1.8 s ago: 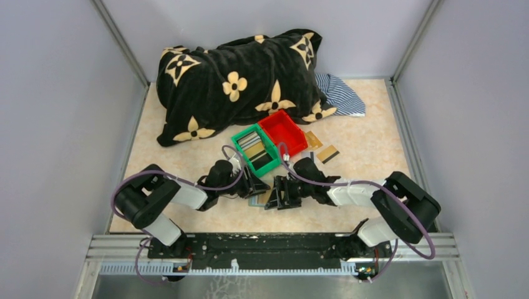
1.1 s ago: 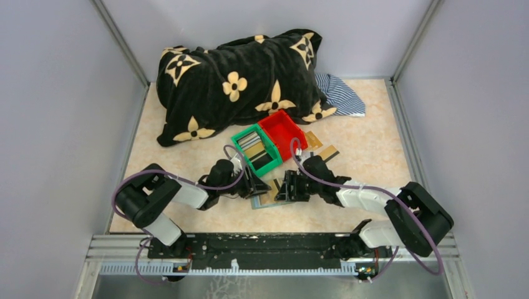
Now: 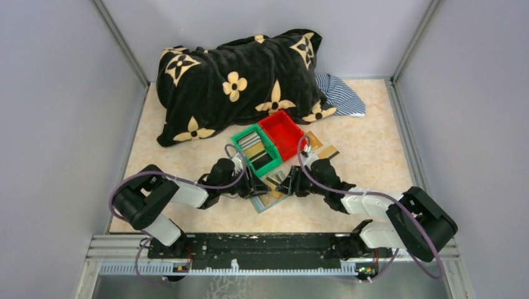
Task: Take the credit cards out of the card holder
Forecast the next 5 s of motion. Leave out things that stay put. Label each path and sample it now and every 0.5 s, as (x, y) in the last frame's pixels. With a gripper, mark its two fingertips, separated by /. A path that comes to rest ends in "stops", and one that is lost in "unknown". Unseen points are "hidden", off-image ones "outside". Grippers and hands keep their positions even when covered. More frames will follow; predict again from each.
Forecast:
gold credit card with black stripe: (275, 188) (271, 186) (277, 182) (282, 177) (283, 174) (280, 177) (277, 175) (271, 171) (260, 164) stops
robot's left gripper: (266, 192)/(270, 189) (264, 193)/(269, 190) (263, 193)/(268, 191) (260, 188)/(270, 185) (265, 176)/(273, 176) (271, 174)/(276, 176) (277, 176)/(277, 176) (269, 171)/(269, 171) (257, 163)/(257, 163) (252, 162)/(252, 162) (252, 162)/(252, 162)
robot's right gripper: (276, 188)/(284, 188) (277, 185)/(277, 185) (281, 180)/(281, 180) (292, 177)/(292, 177) (293, 174)/(293, 174) (290, 175)/(290, 175) (290, 174)/(290, 174) (296, 148)/(296, 148) (285, 138)/(285, 138) (288, 142)/(288, 142) (290, 153)/(290, 153)

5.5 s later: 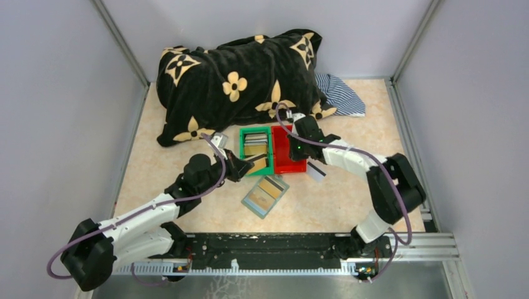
gold credit card with black stripe: (256, 163) (265, 183) (272, 188) (273, 183) (268, 181) (264, 173) (260, 161) (256, 151) (256, 152) stops
robot's left gripper: (253, 163)/(253, 163) (262, 184)/(262, 184) (267, 188)/(267, 188) (270, 184)/(270, 184) (270, 185)/(270, 185) (266, 174)/(268, 182) (226, 151)/(242, 159) (223, 154)/(240, 161) stops
robot's right gripper: (289, 156)/(289, 156) (285, 140)/(286, 139) (277, 163)/(280, 158) (275, 179)/(277, 174) (272, 184)/(274, 181) (272, 176)/(272, 176) (263, 154)/(263, 154) (259, 149)/(259, 149) (256, 149)/(256, 149) (257, 155)/(257, 155) (256, 153)/(257, 151)

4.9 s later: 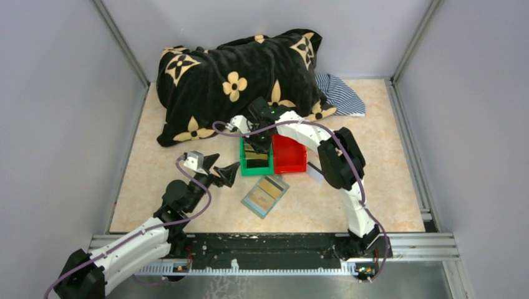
grey-blue card holder: (265, 196) (265, 196) (265, 196) (265, 196) (265, 196) (264, 195) (263, 192) (257, 192) (254, 192) stops
robot's left gripper: (219, 154)/(238, 161) (219, 154)/(238, 161) (228, 159)/(244, 165) (257, 180)/(270, 189) (262, 190)/(275, 198) (270, 201)/(282, 213) (261, 198)/(273, 208) (251, 196)/(264, 201) (257, 190)/(269, 195) (248, 183)/(260, 186) (249, 187)/(261, 188)
robot's right gripper: (257, 153)/(257, 153) (256, 152)/(257, 149) (270, 136)/(274, 133) (286, 179)/(286, 179) (286, 182)/(286, 182) (284, 182)/(284, 182) (281, 196)/(281, 196) (280, 189)/(280, 189) (275, 188)/(275, 188) (261, 189)/(261, 189) (268, 190)/(268, 190)

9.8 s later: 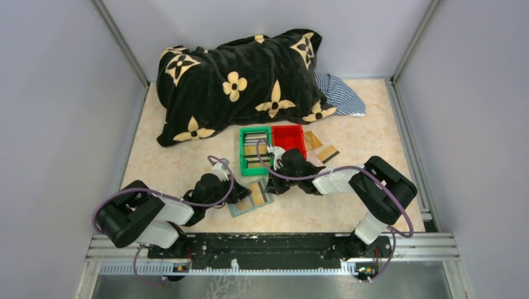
robot's left gripper: (252, 192)/(252, 192) (251, 196)/(251, 196) (252, 199)/(254, 199) (272, 210)/(279, 216) (264, 214)/(271, 221) (254, 209)/(262, 214) (253, 196)/(261, 198) (263, 198)/(271, 199) (264, 199)/(271, 199) (265, 199)/(269, 199) (260, 189)/(268, 189)
robot's right gripper: (265, 191)/(265, 191) (265, 190)/(265, 190) (265, 190)/(265, 190) (264, 189)/(264, 189) (269, 190)/(269, 190) (277, 194)/(277, 194) stops

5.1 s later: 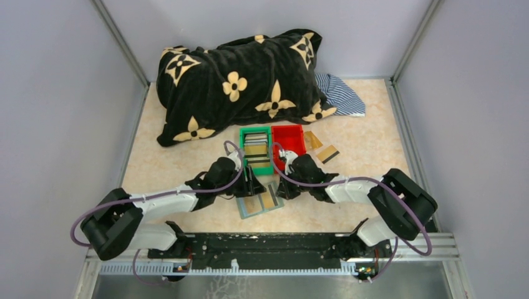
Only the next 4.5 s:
robot's left gripper: (257, 190)/(265, 189) (257, 193)/(265, 192) (255, 192)/(263, 191) (244, 188)/(252, 187) (240, 192)/(248, 191) (239, 194)/(247, 193) stops
robot's right gripper: (277, 194)/(277, 194) (282, 194)/(282, 194) (282, 196)/(289, 192) (264, 191)/(280, 182) (264, 196)/(282, 185) (265, 197)/(281, 186) (267, 194)/(278, 188) (264, 199)/(279, 189) stops

